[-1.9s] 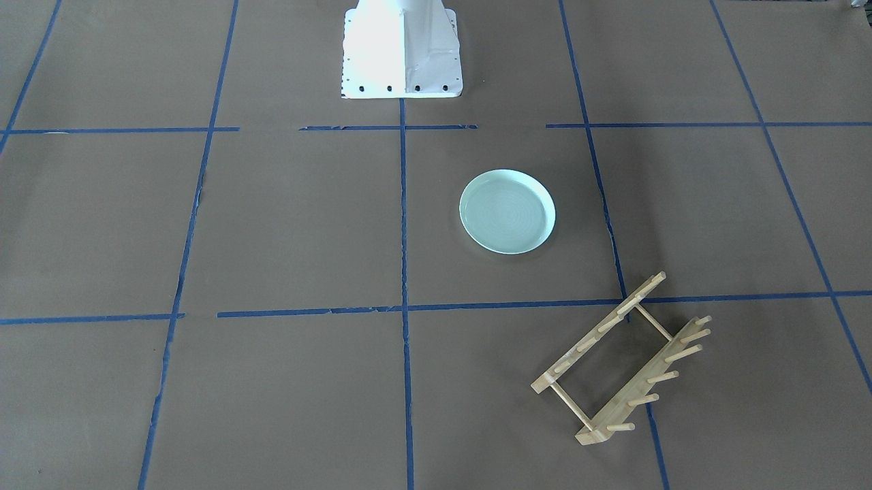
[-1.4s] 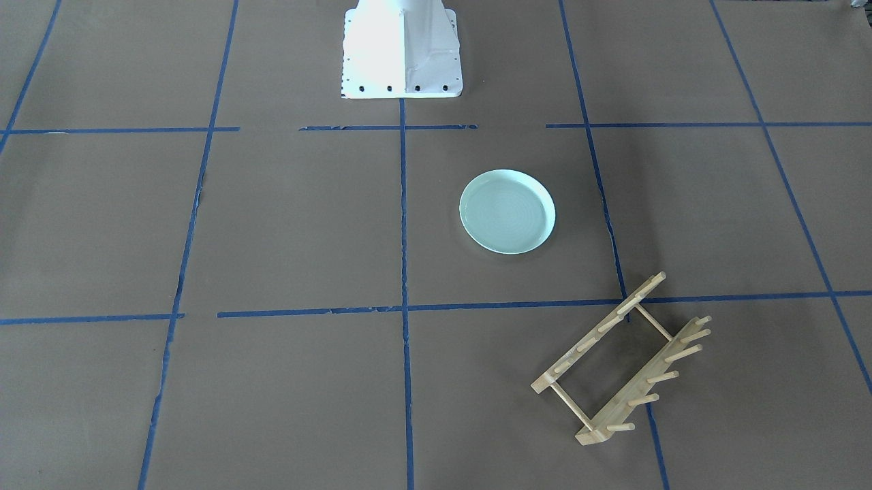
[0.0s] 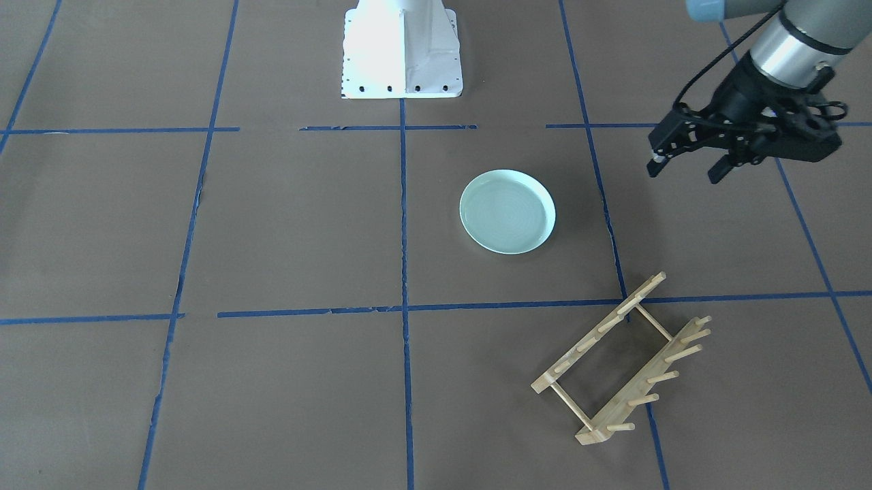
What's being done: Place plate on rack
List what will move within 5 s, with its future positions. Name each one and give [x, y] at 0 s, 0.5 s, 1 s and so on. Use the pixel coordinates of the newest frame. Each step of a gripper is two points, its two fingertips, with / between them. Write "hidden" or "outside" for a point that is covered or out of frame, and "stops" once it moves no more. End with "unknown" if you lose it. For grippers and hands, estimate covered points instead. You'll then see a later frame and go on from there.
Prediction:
pale green plate: [507, 211] [507, 211] [507, 211] [507, 211] [507, 211] [507, 211] [510, 210] [524, 205] [542, 198] [563, 192] [646, 193]
robot's left gripper: [711, 180]/[655, 173] [586, 188]/[534, 187] [526, 193]/[477, 200] [495, 208]/[450, 215] [488, 215]/[444, 224] [487, 218]/[448, 226] [480, 222]/[456, 226] [467, 223]/[465, 223] [479, 205]/[478, 205] [538, 182]/[536, 182] [612, 171]/[610, 171]

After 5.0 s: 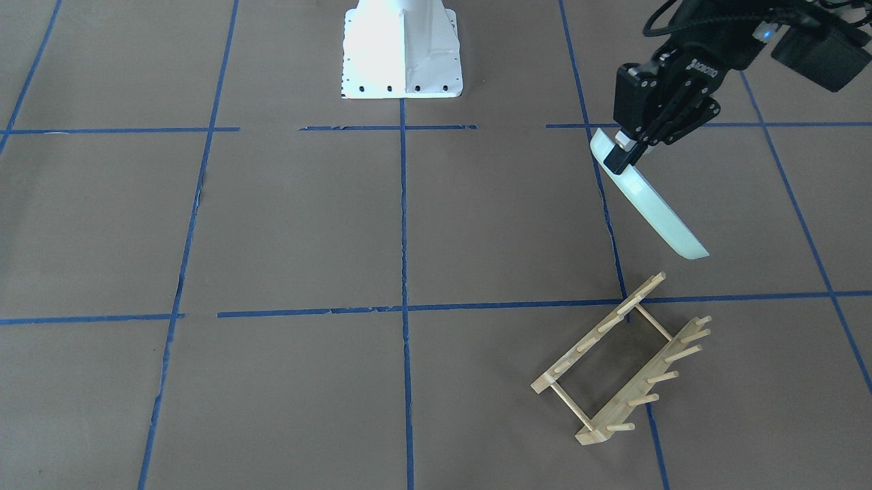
pale green plate: [649, 193] [646, 229] [643, 265] [642, 298] [647, 324] [652, 343] [655, 356] [653, 367] [644, 371] [628, 371] [618, 378]
robot's left gripper: [614, 171]/[612, 171] [638, 195]/[638, 194] [669, 238]/[669, 237] [645, 273]/[645, 272] [659, 294]/[659, 293] [679, 322]/[679, 321] [677, 335]/[678, 335] [676, 352]/[676, 352] [662, 358]/[663, 358] [644, 358]/[645, 357] [643, 360]/[644, 360]

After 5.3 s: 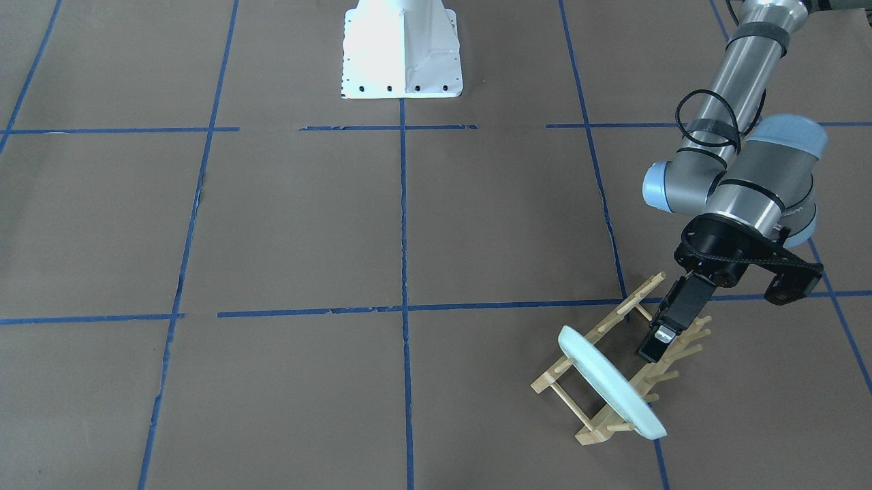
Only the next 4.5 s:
robot's left gripper: [645, 360]/[649, 358] [660, 362]/[652, 356] [713, 343]/[680, 334] [765, 296]/[707, 284] outside/[797, 260] outside outside outside stops

